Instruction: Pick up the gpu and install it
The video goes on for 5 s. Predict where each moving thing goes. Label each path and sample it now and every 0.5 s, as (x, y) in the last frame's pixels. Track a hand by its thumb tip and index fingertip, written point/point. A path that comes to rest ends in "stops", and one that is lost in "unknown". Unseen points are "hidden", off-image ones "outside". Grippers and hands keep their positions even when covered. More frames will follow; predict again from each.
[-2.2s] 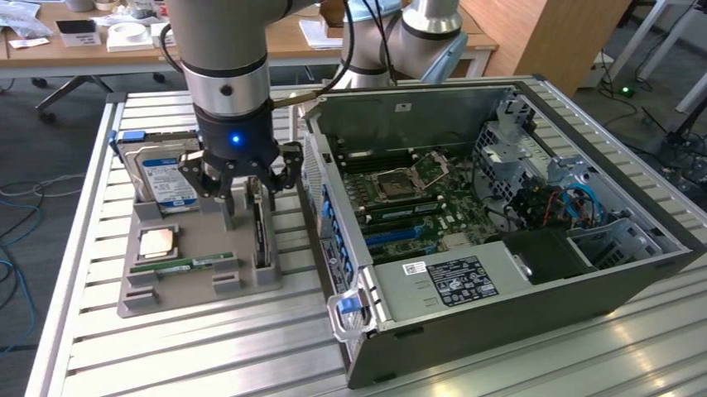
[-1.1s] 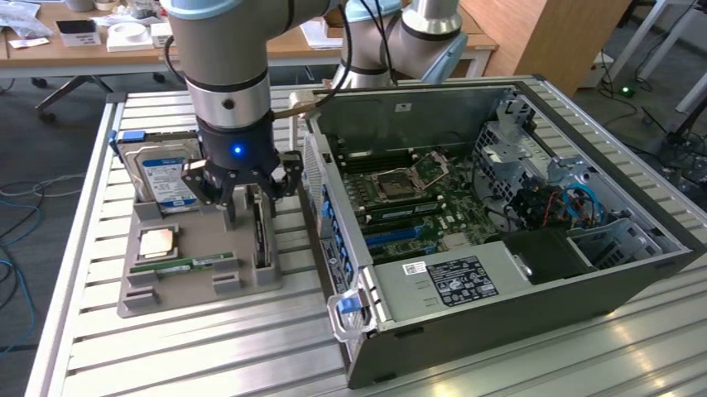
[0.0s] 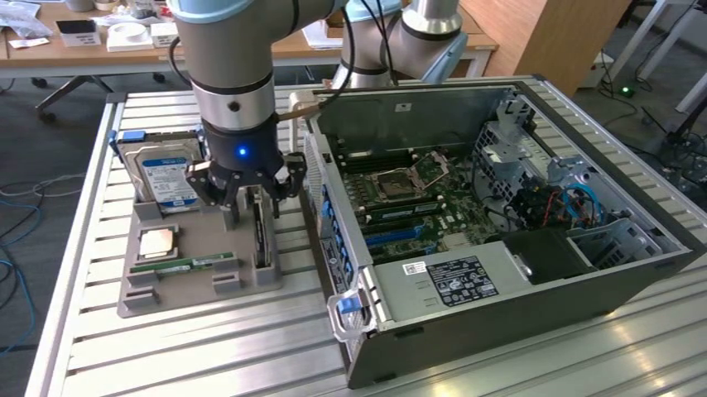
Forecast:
human hand: outside outside outside outside outside outside (693, 50)/(698, 58) (667, 70)/(671, 80) (655, 96)/(659, 105) outside outside

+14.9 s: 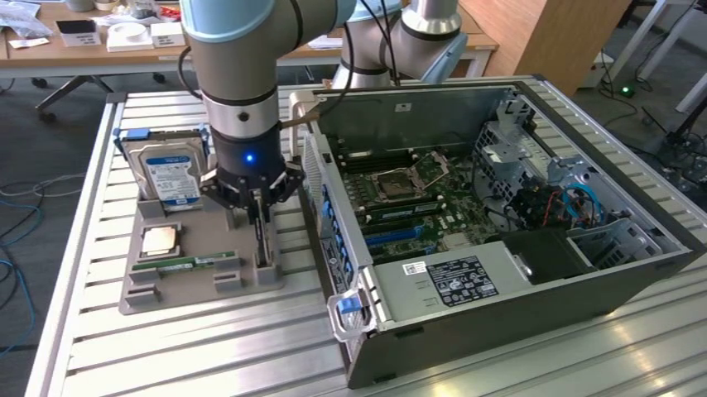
graphics card: (260, 212) (259, 210) (258, 208) (258, 206) (258, 204) (257, 203) (257, 202) (257, 202) stops

